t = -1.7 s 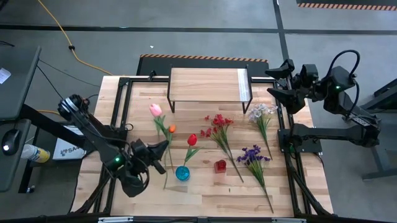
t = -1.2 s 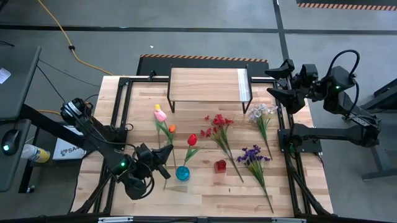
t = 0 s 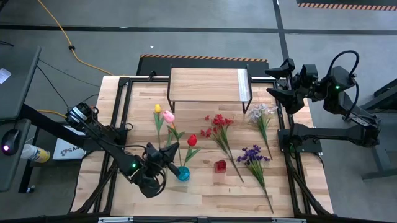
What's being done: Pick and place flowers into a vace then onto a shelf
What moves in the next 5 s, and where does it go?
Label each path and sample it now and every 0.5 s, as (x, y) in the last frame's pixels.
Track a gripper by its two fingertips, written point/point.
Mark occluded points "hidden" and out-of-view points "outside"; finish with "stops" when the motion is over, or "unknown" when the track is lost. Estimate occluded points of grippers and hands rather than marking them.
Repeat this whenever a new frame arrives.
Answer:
pink tulip: (174, 134) (175, 136) (176, 140) (182, 147) (180, 152) (176, 156) (177, 157) (177, 158) stops
robot's left gripper: (179, 144)/(179, 144) (179, 145)/(179, 145) (180, 151)/(180, 151) (183, 157)/(184, 158) (180, 164)/(181, 165) (180, 166)/(181, 167) (181, 168)/(181, 169) (179, 165)/(182, 171) (172, 177)/(175, 187) (162, 176)/(165, 185) (159, 169)/(166, 174)

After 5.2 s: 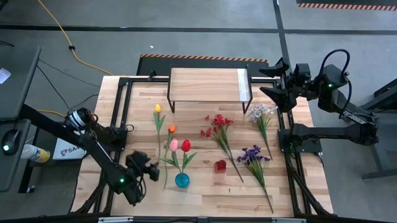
robot's left gripper: (150, 159)/(158, 163) (142, 144)/(152, 145) (146, 139)/(154, 138) (151, 133)/(160, 133) (151, 129)/(160, 129) (151, 130)/(160, 129) (155, 131)/(164, 131) (156, 129)/(164, 129) (155, 130)/(164, 130) (154, 131)/(162, 131) (153, 132)/(159, 132)

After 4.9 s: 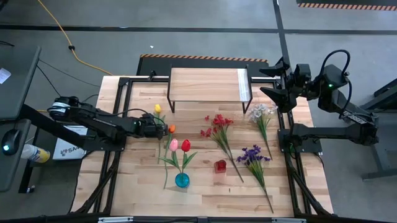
yellow tulip: (159, 126) (159, 126) (159, 126) (157, 127) (150, 128) (143, 129) (146, 134) (141, 138) (147, 136) (157, 147) (170, 174)
robot's left gripper: (153, 132)/(160, 132) (153, 132)/(159, 132) (151, 133)/(157, 133) (153, 131)/(157, 132) (153, 131)/(154, 131) (141, 134)/(142, 134) (144, 140)/(144, 140) (138, 151)/(138, 151) (149, 148)/(150, 148) (160, 160)/(160, 160) (174, 181)/(174, 181)
robot's right gripper: (261, 88)/(259, 70) (261, 86)/(260, 69) (261, 87)/(260, 69) (261, 87)/(260, 69) (261, 87)/(260, 69) (261, 87)/(260, 69) (260, 80)/(261, 64) (260, 79)/(262, 63) (260, 81)/(261, 64) (260, 84)/(259, 68) (261, 84)/(260, 67)

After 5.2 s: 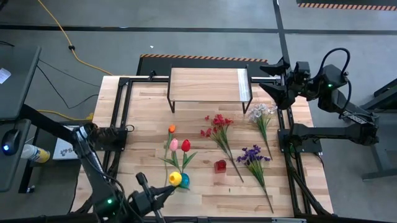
yellow tulip: (175, 185) (192, 177) (197, 170) (195, 169) (194, 168) (193, 167) (193, 167) (190, 167) (192, 166) stops
robot's left gripper: (178, 186)/(178, 186) (196, 171)/(196, 171) (194, 170)/(194, 170) (192, 168)/(192, 168) (191, 170)/(191, 170) (190, 171)/(191, 172) (188, 172)/(189, 173) (188, 172)/(189, 174) (186, 171)/(190, 176) (188, 173)/(194, 182) (184, 196)/(189, 206)
robot's right gripper: (260, 84)/(260, 67) (259, 85)/(259, 68) (259, 85)/(259, 69) (259, 85)/(259, 69) (259, 85)/(259, 69) (259, 86)/(258, 69) (259, 86)/(258, 69) (259, 86)/(258, 69) (254, 87)/(253, 70) stops

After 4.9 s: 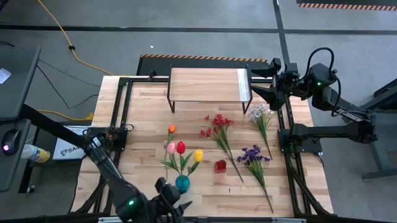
orange tulip: (168, 148) (168, 148) (168, 148) (168, 148) (168, 148) (168, 148) (168, 148) (168, 148) (168, 148) (162, 148) (156, 150)
robot's left gripper: (186, 192)/(192, 203) (168, 194)/(176, 200) (148, 170)/(157, 172) (153, 164)/(162, 165) (156, 158)/(163, 158) (162, 154)/(170, 154) (160, 153)/(168, 153) (159, 154)/(167, 154) (158, 155)/(166, 155) (160, 155)/(161, 155) (159, 155)/(159, 155)

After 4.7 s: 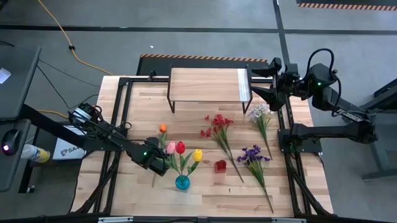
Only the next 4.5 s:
orange tulip: (159, 148) (154, 151) (147, 155) (142, 162) (143, 164) (147, 163) (151, 157) (155, 151) (179, 159) (194, 165)
robot's left gripper: (160, 155)/(160, 155) (159, 155)/(159, 155) (146, 161)/(146, 161) (139, 170)/(139, 170) (137, 176)/(137, 176) (145, 177)/(145, 177) (152, 173)/(152, 173) (159, 164)/(159, 164) (181, 172)/(181, 172) (196, 173)/(196, 173)

